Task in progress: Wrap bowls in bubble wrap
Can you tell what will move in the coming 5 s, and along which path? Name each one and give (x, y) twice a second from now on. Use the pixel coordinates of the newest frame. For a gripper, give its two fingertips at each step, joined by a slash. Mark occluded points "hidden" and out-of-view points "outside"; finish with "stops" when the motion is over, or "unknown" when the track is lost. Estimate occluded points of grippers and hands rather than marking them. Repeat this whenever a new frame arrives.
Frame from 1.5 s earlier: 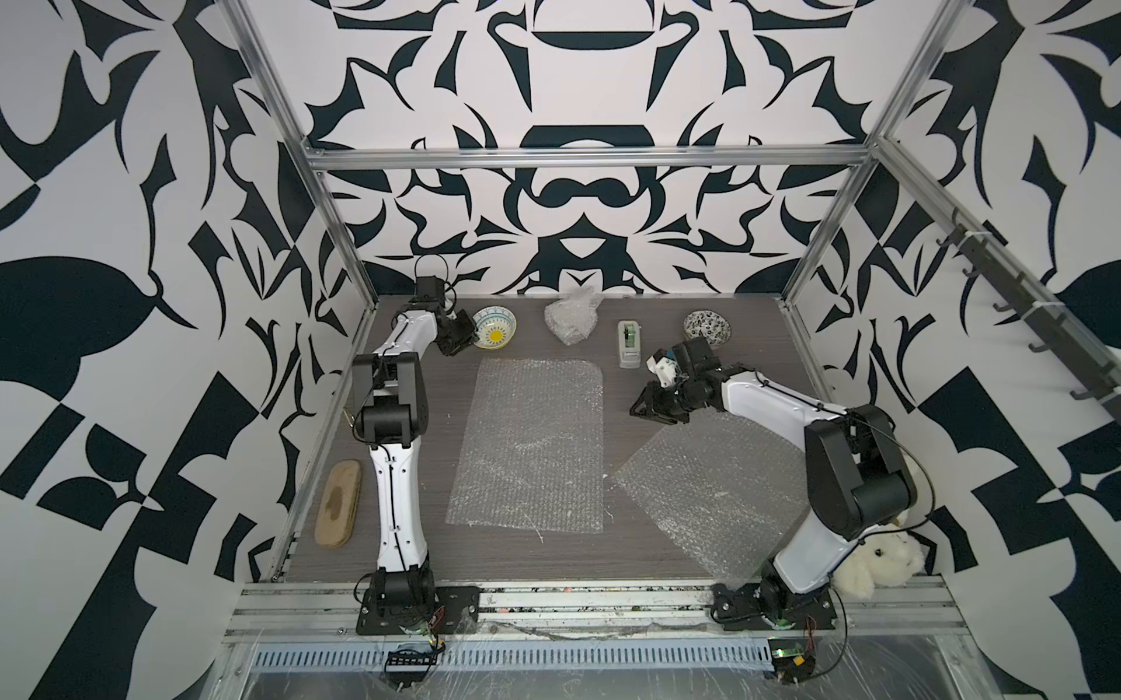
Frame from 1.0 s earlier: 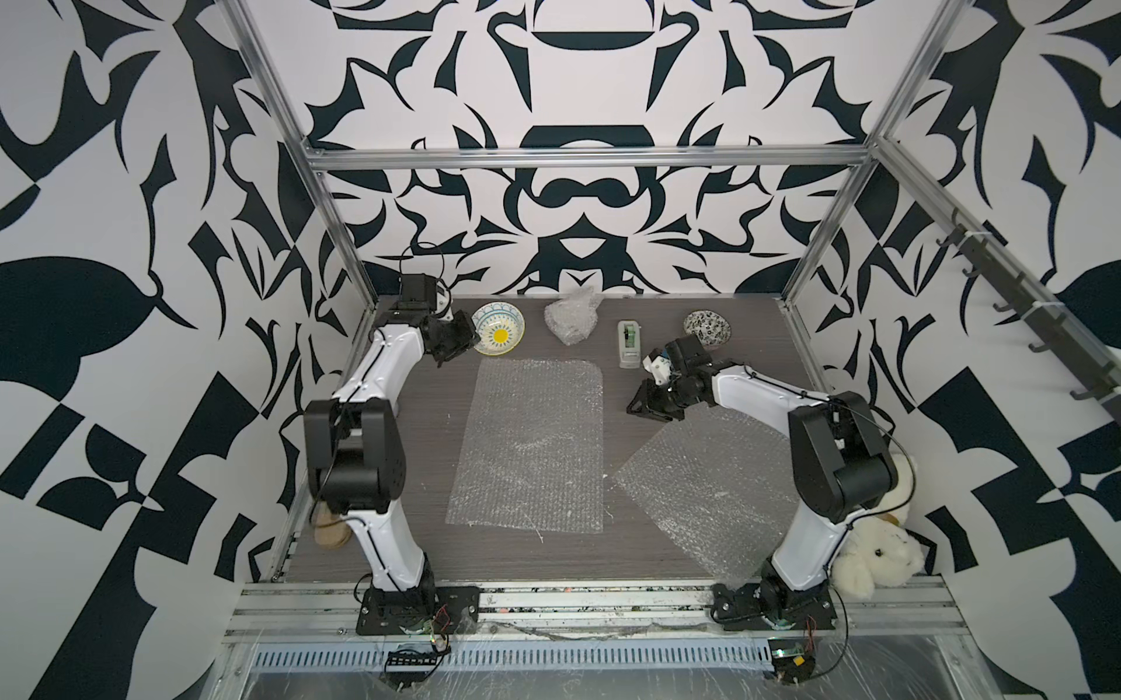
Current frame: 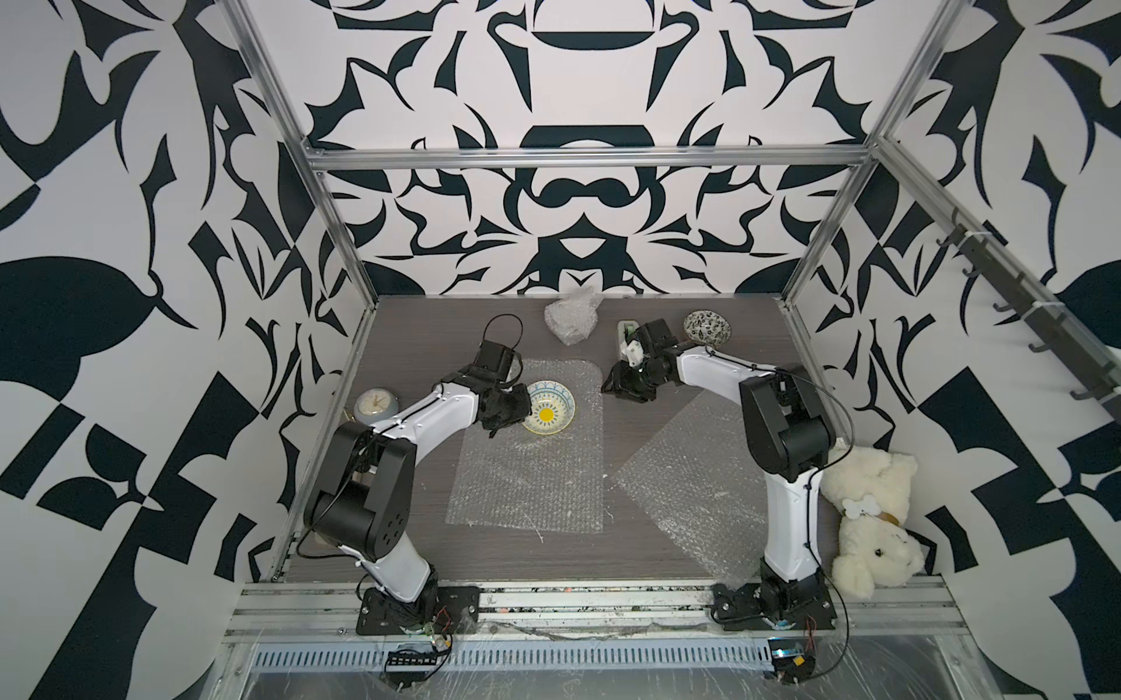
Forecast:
yellow and blue patterned bowl: (546, 408) (547, 411) (548, 414) (545, 418) (541, 424) stops
bubble wrap sheet: (531, 444) (531, 444) (531, 444) (530, 447) (529, 451) (529, 453) (529, 463) (532, 468) stops
right gripper: (601, 387)/(611, 395) (585, 379)/(594, 386) (570, 371)/(576, 377) (563, 371)/(568, 376) (561, 377)/(566, 382) (551, 385)/(556, 390) (533, 420)/(538, 426) (532, 434)/(538, 438) (531, 436)/(540, 439) (535, 430)/(543, 434) (541, 423)/(548, 428)

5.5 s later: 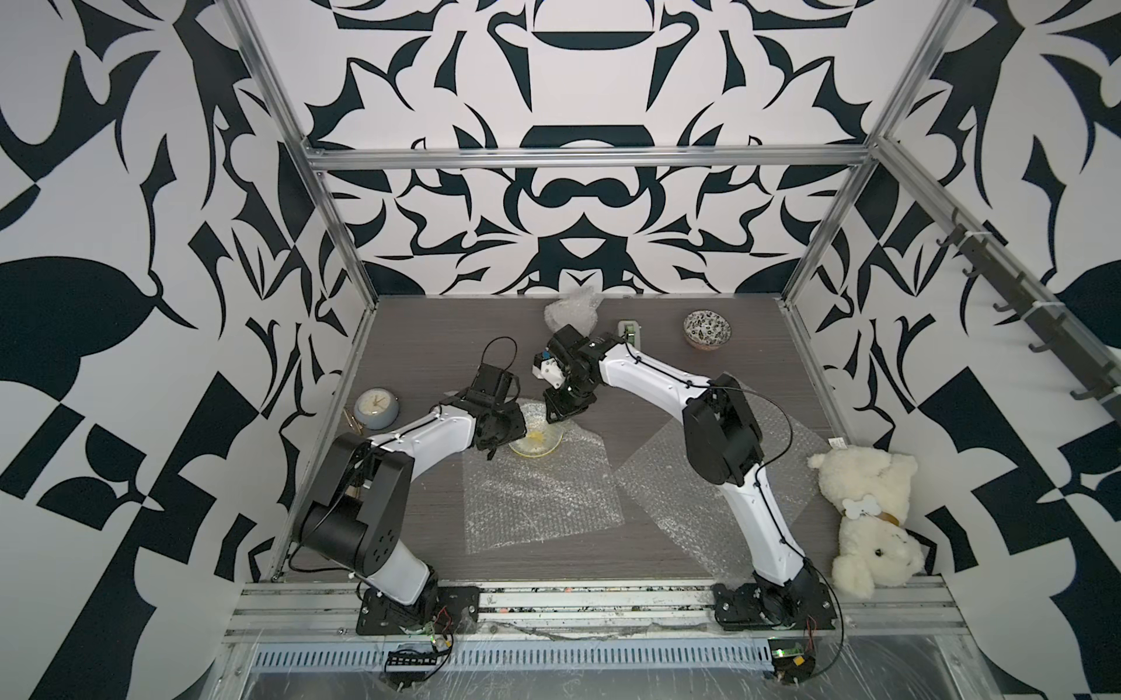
left gripper: (527, 427)/(522, 436) (493, 399)/(487, 410) (473, 380)/(466, 392) (472, 375)/(466, 385) (471, 370)/(466, 379) (494, 386)/(489, 395) (522, 408)/(517, 416) (545, 425)/(540, 432) stops
right gripper: (546, 416)/(554, 422) (550, 415)/(557, 421) (550, 414)/(557, 420) (551, 414)/(558, 419) (552, 413)/(559, 418) (552, 412)/(560, 417) (553, 411)/(561, 415) (553, 406)/(562, 410) (545, 393)/(556, 400) (536, 393)/(548, 402) (535, 397)/(548, 407)

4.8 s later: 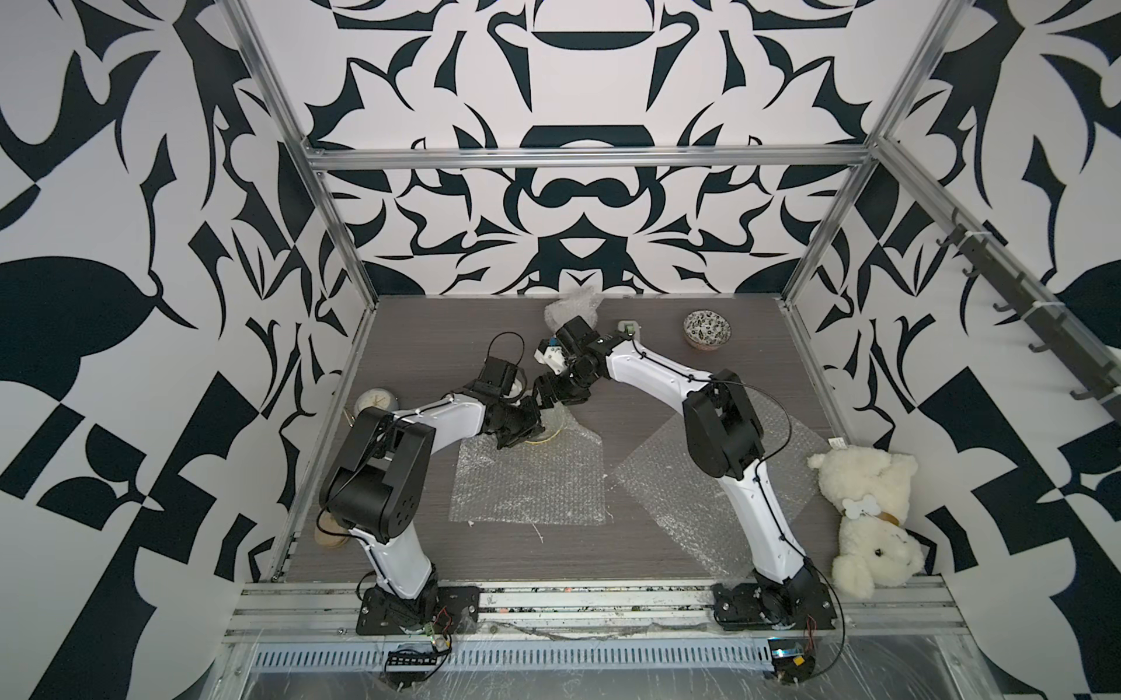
bubble wrap sheet: (529, 462) (526, 460) (523, 459) (520, 457) (520, 457) (521, 457) (527, 455) (544, 450) (555, 446) stops
left gripper: (545, 425)/(540, 432) (532, 418)/(527, 426) (519, 411)/(514, 421) (506, 404)/(501, 415) (446, 435)/(434, 458) (461, 439)/(450, 459) (472, 432)/(466, 441) (507, 411)/(503, 417) (540, 392)/(537, 398) (548, 400)/(543, 405) (547, 404)/(542, 409)
right gripper: (532, 395)/(546, 406) (539, 400)/(551, 408) (545, 404)/(555, 411) (552, 408)/(559, 413) (554, 409)/(560, 413) (554, 409)/(560, 413) (554, 409)/(560, 413) (554, 409)/(560, 413) (555, 408)/(560, 412) (555, 409)/(560, 413) (562, 389)/(573, 396)

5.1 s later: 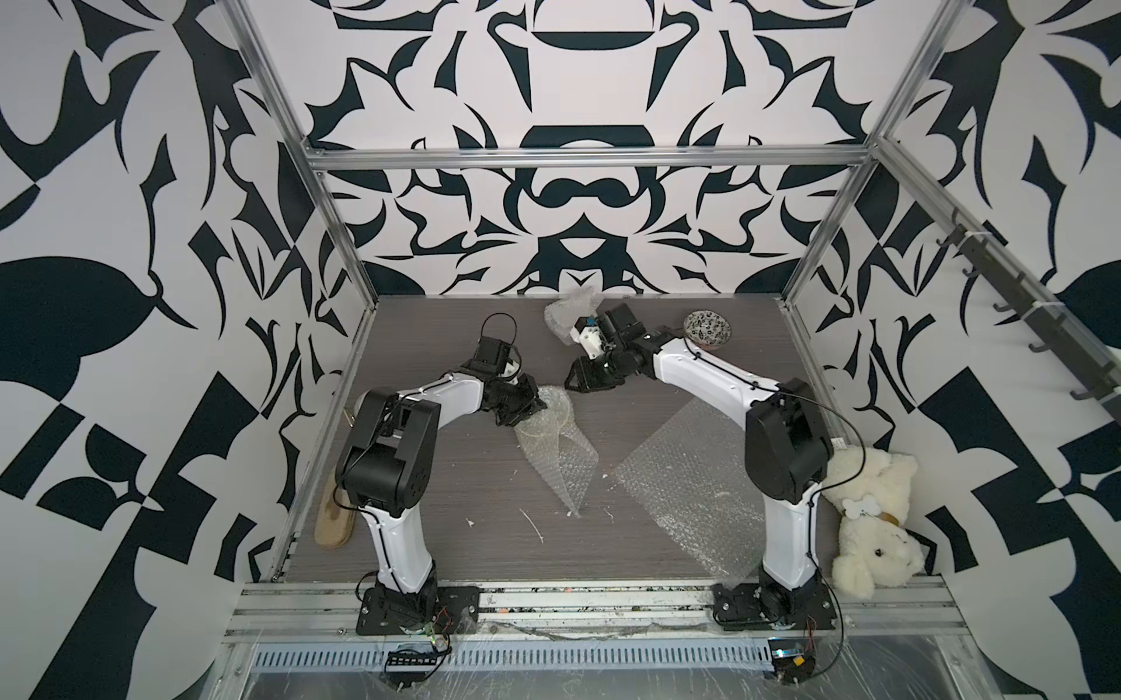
bubble wrap sheet: (557, 443) (556, 445) (559, 444) (566, 440) (573, 436) (575, 433) (573, 432) (571, 430) (571, 430) (569, 430) (562, 421)
right gripper: (564, 383)/(576, 392) (547, 406)/(561, 413) (545, 411)/(559, 418) (554, 405)/(566, 411) (562, 400)/(572, 405) (577, 411)/(585, 417) (595, 434)/(604, 440) (613, 457)/(622, 464) (604, 466)/(617, 474) (603, 483)/(611, 488) (580, 443)/(589, 450)

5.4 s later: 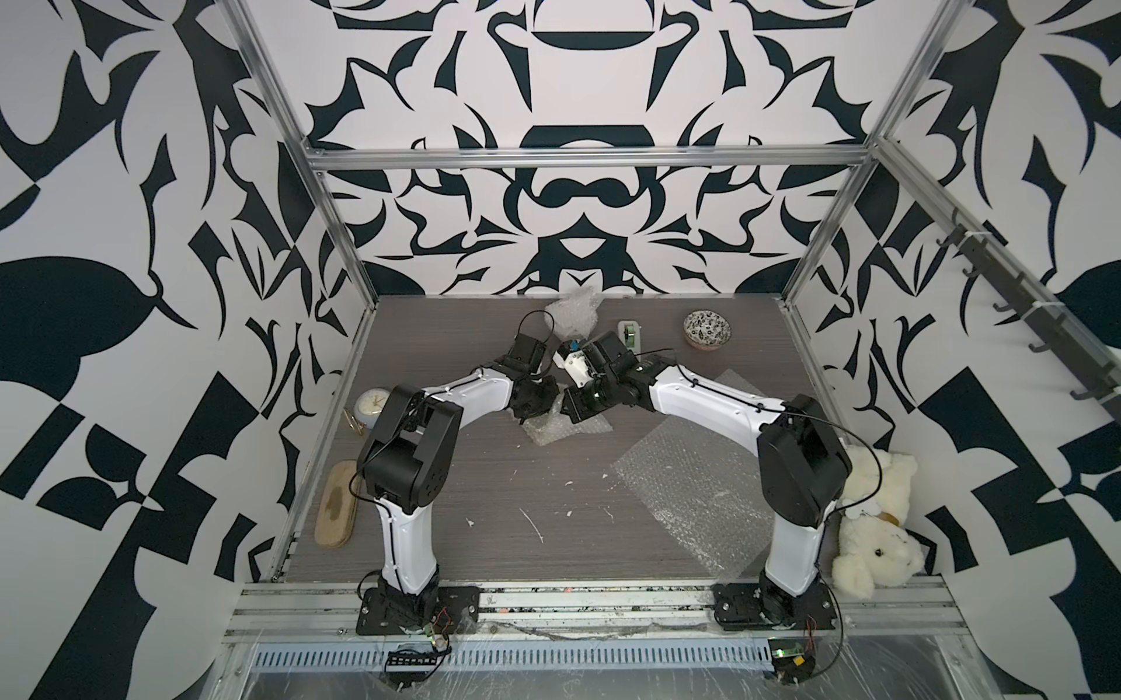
bubble wrap sheet: (557, 413) (550, 413) (546, 413) (548, 413) (553, 417) (557, 420) (558, 419) (552, 418) (543, 418) stops
left gripper: (555, 401)/(548, 409) (555, 390)/(540, 402) (531, 376)/(515, 390) (538, 389)/(526, 399) (534, 392)/(525, 404) (533, 400)/(525, 413) (546, 422)/(534, 436) (540, 422)/(531, 435) (530, 416)/(524, 427) (524, 412)/(520, 421) (524, 410)/(520, 419)
right gripper: (562, 411)/(571, 420) (560, 409)/(571, 420) (557, 406)/(567, 418) (540, 401)/(550, 411) (545, 409)/(555, 417) (550, 416)/(559, 421) (549, 415)/(559, 420) (555, 409)/(565, 415) (563, 403)/(573, 409) (558, 400)/(569, 406) (535, 402)/(547, 408)

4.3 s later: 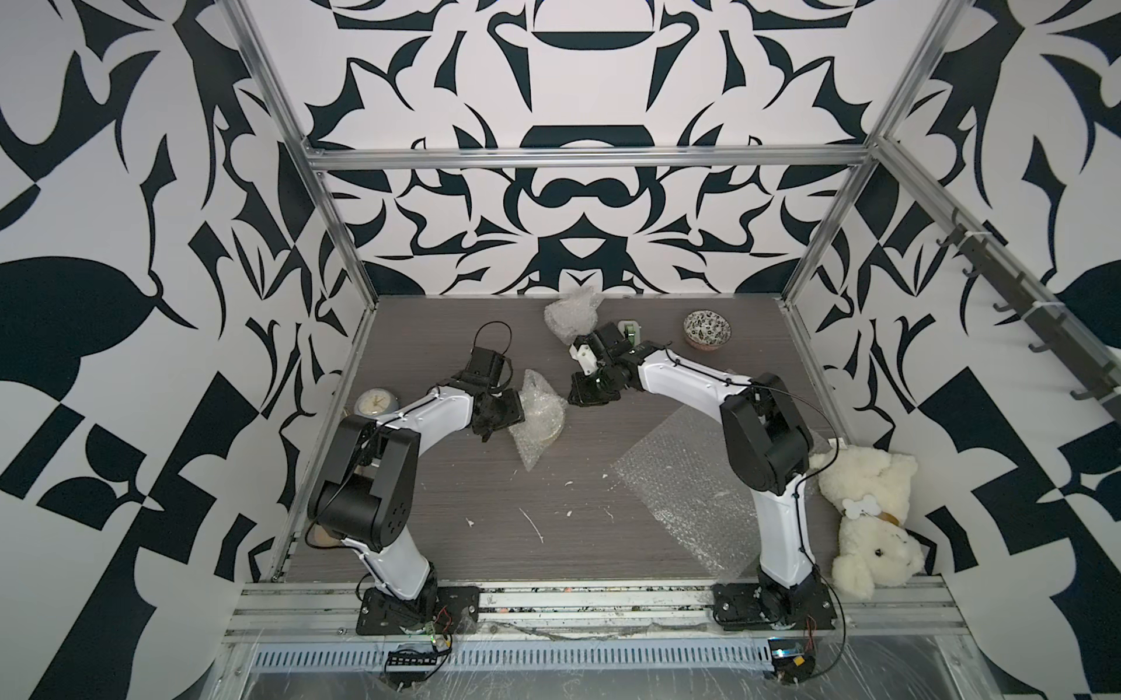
right gripper: (567, 399)/(578, 406) (544, 401)/(556, 407) (534, 407)/(544, 412) (538, 412)/(546, 417) (571, 369)/(582, 376) (616, 355)/(625, 362) (631, 347)/(639, 354) (627, 341)/(634, 347) stops

